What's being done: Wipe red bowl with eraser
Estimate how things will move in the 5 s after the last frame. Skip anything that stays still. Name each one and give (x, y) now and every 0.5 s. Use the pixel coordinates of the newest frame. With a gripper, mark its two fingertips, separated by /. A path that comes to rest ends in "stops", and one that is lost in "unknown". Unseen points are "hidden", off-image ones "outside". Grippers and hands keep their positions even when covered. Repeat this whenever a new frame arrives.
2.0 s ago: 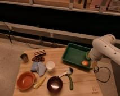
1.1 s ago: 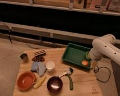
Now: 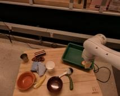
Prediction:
robot's right gripper: (86, 69)/(83, 58) (80, 70)/(75, 59) (74, 74)/(69, 63) (71, 73)/(64, 62) (66, 73)/(58, 63) (62, 72)/(54, 64) (59, 72)/(50, 64) (55, 72)/(46, 64) (55, 72)/(45, 63) (60, 65)/(50, 55) (65, 60)/(56, 51)

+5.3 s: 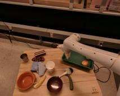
robot's right gripper: (66, 59)/(58, 49) (66, 55)/(57, 47) (61, 53)/(52, 45) (52, 51)/(44, 44) (49, 53)/(42, 46) (48, 54)/(43, 46) (47, 54)/(43, 46) (43, 54)/(39, 47) (45, 55)/(41, 46) (44, 54)/(40, 47) (44, 55)/(40, 47)

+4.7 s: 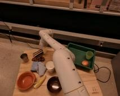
robot's right gripper: (44, 54)/(40, 47) (44, 55)/(40, 47) (44, 55)/(40, 47) (45, 55)/(40, 46) (44, 54)/(40, 47) (44, 55)/(39, 47) (44, 54)/(40, 47) (44, 55)/(40, 47) (44, 54)/(40, 48) (43, 54)/(40, 49) (42, 55)/(37, 48)

